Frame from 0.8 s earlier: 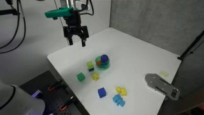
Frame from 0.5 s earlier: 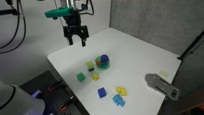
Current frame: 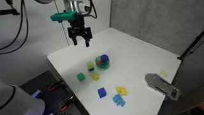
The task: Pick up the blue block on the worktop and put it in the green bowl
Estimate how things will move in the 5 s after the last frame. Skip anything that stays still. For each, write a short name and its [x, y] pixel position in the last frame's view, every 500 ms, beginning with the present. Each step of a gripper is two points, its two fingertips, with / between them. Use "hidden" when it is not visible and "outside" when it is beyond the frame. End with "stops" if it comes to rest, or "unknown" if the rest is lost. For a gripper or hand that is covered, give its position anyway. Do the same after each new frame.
blue block: [102, 93] [102, 93] [102, 93] [102, 93] [102, 93] [102, 93] [102, 93] [102, 92] [103, 81] [104, 69] [101, 58]
gripper: [87, 47]/[76, 46] [96, 54]/[86, 51] [103, 66]/[95, 60] [104, 72]/[97, 65] [105, 80]/[99, 72] [105, 89]/[100, 80] [104, 96]/[99, 87] [103, 98]/[100, 91] [105, 90]/[103, 85] [106, 74]/[103, 70] [102, 60]/[99, 57]

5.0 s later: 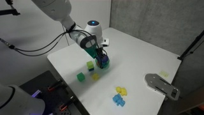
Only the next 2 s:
blue block: [101, 58] [101, 59] [100, 62] stops
gripper: [102, 60]/[99, 57] [102, 60]/[98, 57] [103, 59]/[98, 54] [105, 56]/[99, 50] [104, 51]/[97, 45]

